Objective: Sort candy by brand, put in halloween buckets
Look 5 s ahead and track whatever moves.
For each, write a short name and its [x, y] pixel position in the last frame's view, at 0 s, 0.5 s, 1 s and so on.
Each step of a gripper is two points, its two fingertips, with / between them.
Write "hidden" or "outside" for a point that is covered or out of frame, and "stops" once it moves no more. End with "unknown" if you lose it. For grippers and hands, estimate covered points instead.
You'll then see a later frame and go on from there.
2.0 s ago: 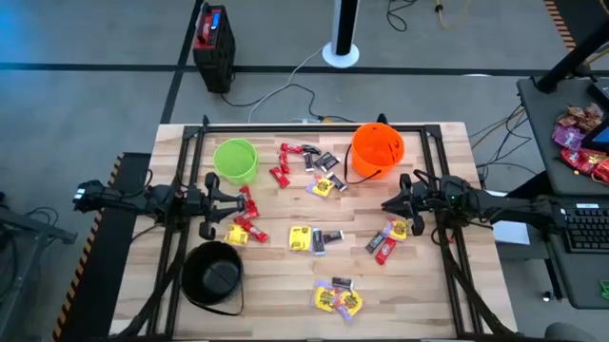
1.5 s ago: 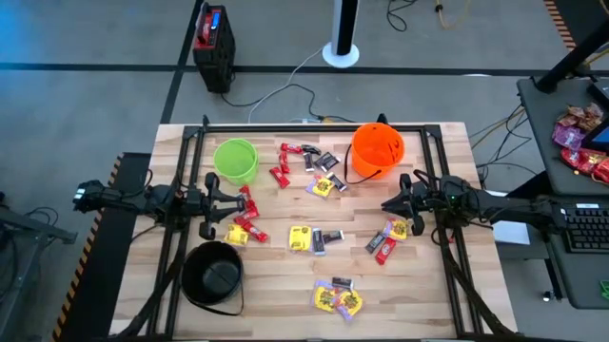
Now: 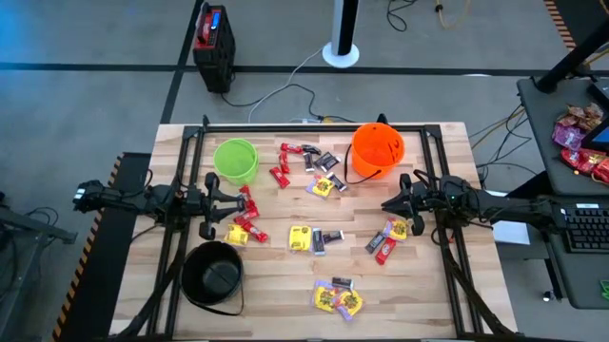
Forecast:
yellow candy packet: [300, 237] [300, 237] [300, 237] [300, 237] [300, 237] [300, 237] [300, 237] [300, 237] [300, 234] [317, 209] [343, 174]
robot's left gripper: [241, 202]/[241, 209] [241, 202]/[241, 209] [229, 191]/[227, 198] [231, 190]/[228, 195] [258, 202]/[258, 208] [264, 194]/[265, 201] [260, 185]/[262, 191] [259, 187]/[261, 193] [262, 190]/[265, 196] stops
robot's right gripper: [380, 211]/[379, 209] [380, 211]/[379, 209] [380, 207]/[380, 204] [378, 200]/[378, 198] [367, 203]/[366, 200] [335, 208]/[335, 205] [306, 224]/[305, 216] [308, 235]/[308, 224] [308, 231]/[308, 228] [308, 227]/[308, 226] [320, 203]/[320, 202]

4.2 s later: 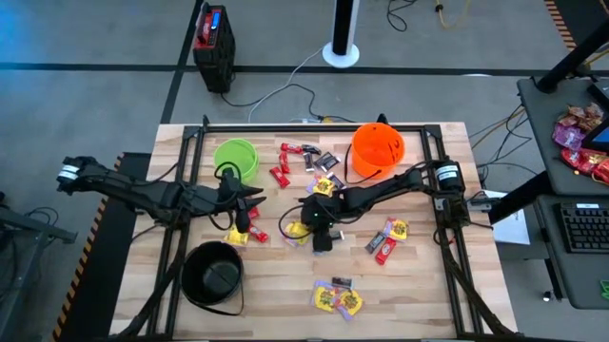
yellow candy packet: [301, 231] [327, 195] [354, 160] [375, 131] hidden [377, 159] stops
robot's left gripper: [264, 191]/[267, 197] [266, 191]/[268, 197] [266, 190]/[269, 196] [272, 191]/[275, 197] [277, 194]/[280, 200] [292, 210]/[293, 216] [272, 223]/[274, 229] [265, 233]/[263, 239] [274, 228]/[272, 234] [266, 192]/[267, 199] [242, 170]/[244, 178]
robot's right gripper: [308, 230]/[308, 229] [309, 223]/[309, 222] [337, 178]/[337, 178] [392, 139]/[392, 139] [392, 140]/[398, 137] [372, 158]/[381, 151] [363, 183]/[371, 174] [362, 185]/[370, 176] [361, 185]/[369, 176] [311, 186]/[316, 175] [278, 180]/[284, 168]

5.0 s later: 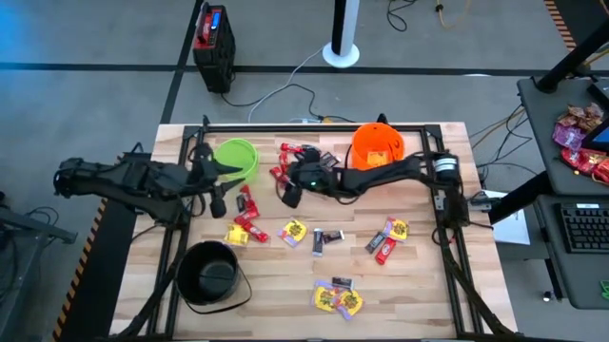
red candy bar: [279, 177] [278, 176] [280, 177] [295, 207] [306, 236] [311, 248] [313, 250] hidden hidden hidden hidden
robot's left gripper: [242, 170]/[244, 178] [239, 169]/[241, 176] [251, 174]/[253, 181] [266, 218]/[264, 227] [298, 227]/[294, 249] [323, 245]/[319, 261] [322, 253]/[322, 256] [275, 230]/[277, 233] [220, 271]/[222, 274] [219, 268]/[219, 270] [212, 267]/[214, 272]
robot's right gripper: [278, 180]/[284, 168] [280, 186]/[288, 175] [285, 182]/[286, 180] [307, 215]/[308, 214] [319, 246]/[319, 246] [321, 251]/[321, 250] [323, 255]/[322, 252] [338, 210]/[338, 198] [340, 209]/[343, 200] [346, 209]/[352, 202] [337, 189]/[342, 181]

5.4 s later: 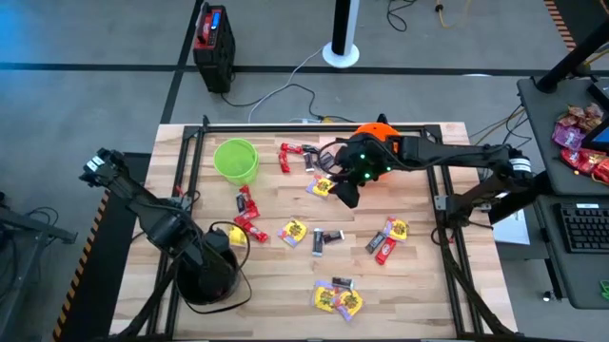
yellow and purple candy packet: [293, 233] [293, 233] [293, 233] [294, 230] [296, 221] [319, 176] [354, 129] [363, 141] [372, 153] hidden hidden
robot's left gripper: [208, 270]/[216, 280] [247, 187]/[248, 196] [242, 173]/[242, 179] [241, 176]/[241, 182] [235, 162]/[237, 168] [237, 161]/[238, 166] [249, 140]/[251, 143] [255, 140]/[258, 142] [249, 152]/[251, 155] [246, 161]/[248, 165] [256, 185]/[256, 190]
robot's right gripper: [329, 191]/[332, 182] [310, 206]/[311, 195] [300, 226]/[304, 216] [296, 233]/[300, 223] [297, 232]/[298, 231] [314, 166]/[315, 165] [379, 126]/[380, 125] [386, 135]/[387, 134] [382, 140]/[389, 134] [362, 167]/[366, 159] [345, 217]/[344, 204]

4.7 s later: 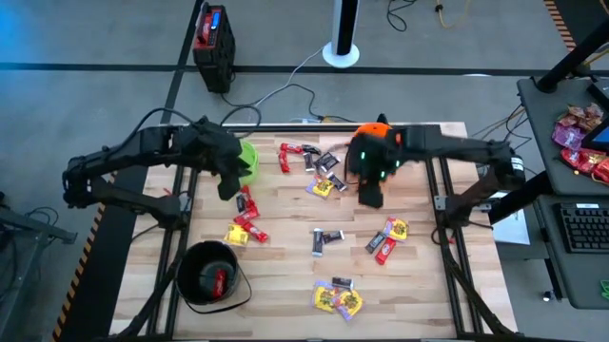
dark brown chocolate bar: [333, 237] [333, 237] [333, 237] [331, 235] [319, 224] [301, 208] [287, 196] [289, 187] hidden hidden hidden
robot's left gripper: [250, 170]/[251, 174] [256, 188]/[257, 193] [257, 187]/[257, 192] [257, 187]/[258, 192] [265, 185]/[265, 190] [287, 184]/[286, 198] [291, 188]/[289, 198] [287, 186]/[287, 186] [250, 153]/[250, 153] [235, 154]/[235, 154] [236, 154]/[236, 154]
robot's right gripper: [355, 194]/[356, 183] [337, 225]/[337, 213] [336, 241]/[336, 230] [334, 236]/[334, 234] [321, 223]/[322, 222] [302, 205]/[301, 204] [291, 200]/[291, 199] [290, 188]/[290, 185] [298, 153]/[299, 150] [319, 122]/[323, 114] [322, 97]/[326, 91]

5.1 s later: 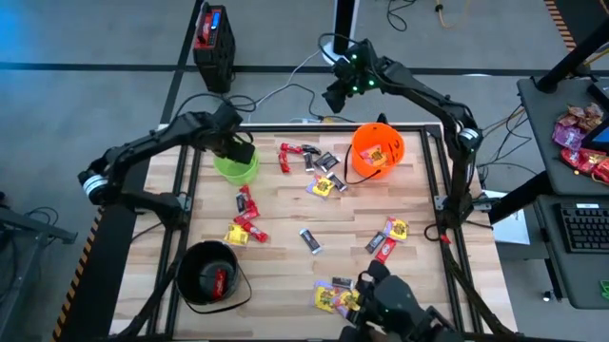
dark and silver chocolate bar: [310, 241] [310, 241] [310, 241] [310, 241] [310, 241] [310, 241] [310, 241] [310, 241] [314, 234] [314, 229] [311, 227]
robot's left gripper: [236, 155]/[237, 155] [238, 160]/[238, 160] [235, 159]/[240, 161] [254, 149]/[257, 153] [251, 150]/[253, 155] [252, 139]/[255, 143] stops
robot's right gripper: [322, 97]/[325, 91] [324, 95]/[327, 89] [327, 100]/[331, 94] [322, 140]/[325, 136] [320, 210]/[326, 201] [313, 232]/[320, 221] [308, 240]/[313, 227] [312, 245]/[316, 234] [311, 232]/[314, 220] [315, 236]/[321, 226] [318, 235]/[320, 231]

